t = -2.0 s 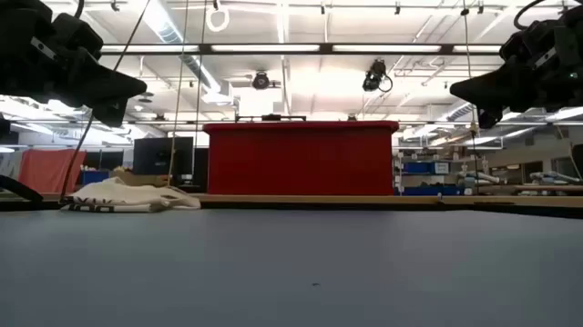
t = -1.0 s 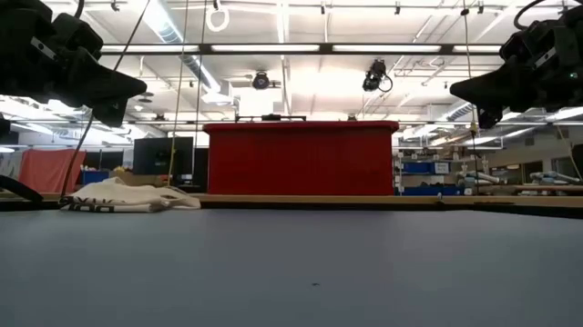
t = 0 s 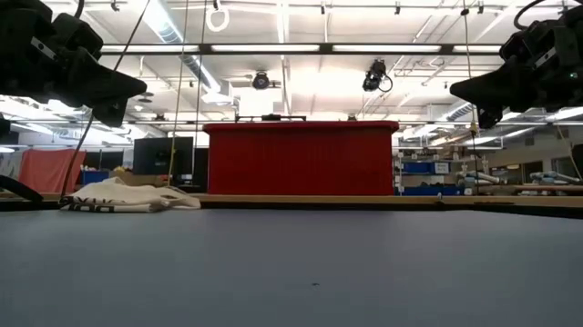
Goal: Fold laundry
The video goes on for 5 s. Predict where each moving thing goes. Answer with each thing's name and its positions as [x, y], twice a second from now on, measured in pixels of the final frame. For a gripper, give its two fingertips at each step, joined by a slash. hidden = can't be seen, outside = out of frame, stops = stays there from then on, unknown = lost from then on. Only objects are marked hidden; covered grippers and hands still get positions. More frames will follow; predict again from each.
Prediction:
red plastic bin: [301, 159] [301, 159] [301, 159] [301, 159] [301, 159] [301, 158] [301, 158] [302, 157] [306, 154] [311, 151] [311, 151]
robot's left gripper: [144, 89]/[142, 88] [156, 44]/[155, 41] [159, 49]/[158, 47] [185, 77]/[185, 75] [219, 87]/[224, 75] [250, 93]/[257, 86] [243, 124]/[251, 122] [243, 127]/[249, 122] [235, 104]/[242, 98] [231, 108]/[240, 101] [233, 102]/[242, 96]
robot's right gripper: [450, 91]/[449, 93] [447, 70]/[446, 71] [441, 71]/[440, 74] [438, 105]/[439, 108] [365, 39]/[366, 41] [340, 87]/[344, 91] [344, 124]/[349, 126] [354, 120]/[359, 122] [340, 130]/[350, 136] [336, 168]/[350, 174] [330, 82]/[331, 83]

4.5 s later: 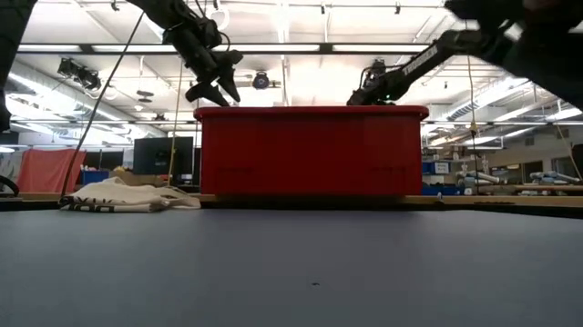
dark gray cargo shorts: hidden hidden [353, 65] [377, 99] [407, 141] [437, 183] [437, 193] [437, 193] [433, 195] [420, 201] [414, 204]
robot's left gripper: [231, 108]/[240, 101] [233, 102]/[242, 96] [242, 63]/[248, 55] [248, 39]/[252, 27] [253, 32]/[259, 14] [261, 87]/[273, 58] [275, 134]/[287, 118] [266, 211]/[286, 197] [278, 136]/[279, 134] [247, 160]/[248, 154] [201, 185]/[211, 165]
robot's right gripper: [336, 168]/[350, 174] [330, 82]/[331, 83] outside [343, 56]/[343, 57] [418, 59]/[422, 87] [450, 43]/[456, 76] [403, 63]/[415, 85] [395, 108]/[409, 124] [384, 82]/[398, 102] [370, 112]/[386, 128] [321, 145]/[336, 167]

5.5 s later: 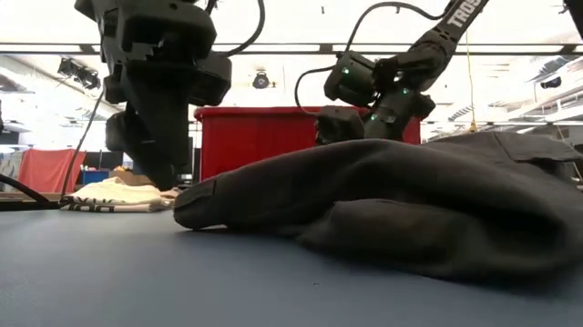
dark gray cargo shorts: [412, 204] [352, 148] [352, 115] [375, 114] [418, 142] [448, 166] [476, 180] [487, 185] [429, 187] [299, 185] [224, 184]
robot's left gripper: [165, 189]/[180, 166] [211, 100]/[228, 72] [207, 48]/[215, 18] [201, 89]/[195, 61] [242, 103]/[242, 81] [277, 97]/[280, 75] [337, 131]/[346, 109] [287, 221]/[302, 211] [225, 138]/[230, 128] [177, 80]/[179, 67] [228, 165]/[228, 159]
robot's right gripper: [321, 200]/[331, 214] [318, 17]/[319, 18] outside outside [405, 28]/[406, 30] [394, 94]/[396, 95] [491, 160]/[496, 160] [470, 115]/[486, 119] [449, 208]/[460, 210] [257, 131]/[261, 136] [364, 124]/[365, 125]

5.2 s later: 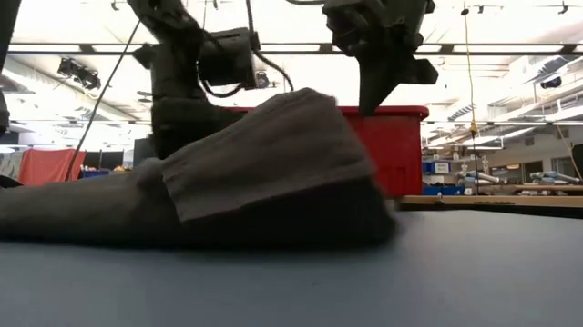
dark gray cargo shorts: [214, 185] [159, 189] [188, 187] [187, 185] [127, 181] [77, 177] stops
robot's left gripper: [174, 218]/[175, 217] [126, 127]/[127, 120] [215, 183]/[218, 178] [246, 191]/[250, 185] [53, 203]/[52, 196] [129, 145]/[134, 133] [251, 77]/[256, 69] [258, 117]/[262, 112] [243, 121]/[248, 115] [275, 123]/[278, 120] [286, 173]/[284, 177]
robot's right gripper: [366, 114]/[367, 115] [354, 104]/[355, 105] [390, 82]/[391, 82] [403, 93]/[404, 93] [388, 98]/[389, 99] [367, 75]/[368, 76] [345, 79]/[346, 80] [365, 114]/[366, 114] [368, 115]/[372, 116] [326, 119]/[336, 126] [346, 110]/[356, 115]

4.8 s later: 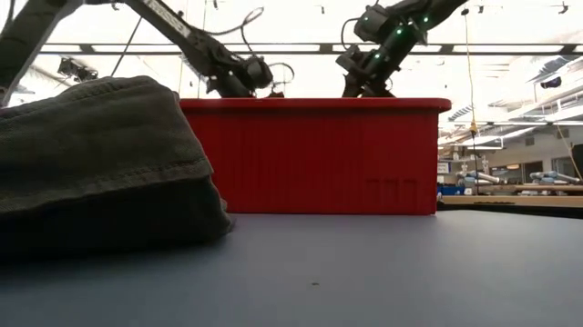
red plastic bin: [303, 155] [303, 155] [303, 155] [303, 155] [303, 155] [303, 155] [301, 156] [294, 157] stops
yellow garment: hidden hidden [304, 74] [319, 65] [359, 74] [352, 149] [337, 197] [337, 197] [337, 197] [337, 197] [344, 187]
robot's left gripper: [285, 154]/[285, 156] [288, 174]/[287, 177] [292, 62]/[292, 62] outside outside [324, 73]/[331, 58] [290, 111]/[298, 94] [299, 115]/[307, 107] [283, 126]/[290, 116] [286, 171]/[295, 158] [284, 148]/[295, 134]
robot's right gripper: [338, 111]/[349, 117] [347, 110]/[357, 115] [350, 102]/[356, 106] [385, 30]/[390, 36] [406, 23]/[411, 31] [412, 51]/[418, 58] [441, 72]/[445, 84] [393, 111]/[400, 114] [404, 129]/[411, 135] [396, 173]/[414, 194] [369, 161]/[370, 162]

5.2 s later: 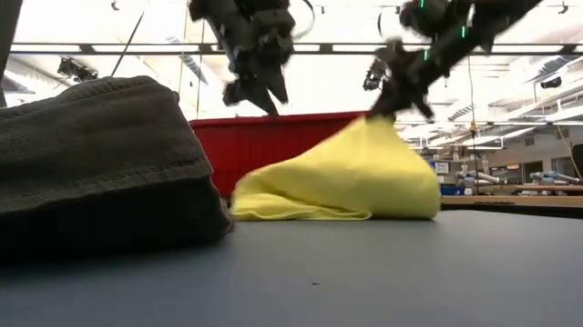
red plastic bin: [291, 155] [291, 155] [291, 155] [291, 155] [291, 155] [291, 155] [291, 155] [291, 155] [296, 157] [303, 159] [303, 159]
dark gray cargo shorts: [77, 177] [77, 177] [77, 177] [77, 177] [77, 177] [59, 179] [36, 200] [32, 205] stops
yellow garment: [348, 181] [380, 142] [437, 172] [454, 196] [446, 207] stops
robot's left gripper: [276, 114]/[285, 102] [249, 52]/[256, 37] [248, 55]/[251, 41] [241, 103]/[241, 83] [128, 106]/[114, 75] [161, 208]/[160, 195] [129, 142]/[131, 133] [235, 85]/[241, 66] [249, 104]/[255, 88] [257, 113]/[260, 99] [298, 133]/[299, 120]
robot's right gripper: [367, 114]/[368, 115] [357, 51]/[357, 51] [559, 107]/[557, 135] [546, 92]/[570, 116] [401, 75]/[416, 98] [330, 79]/[339, 96] [354, 124]/[360, 132] [359, 147]/[364, 152] [376, 118]/[383, 120] [375, 117]/[382, 124] [437, 136]/[452, 144]

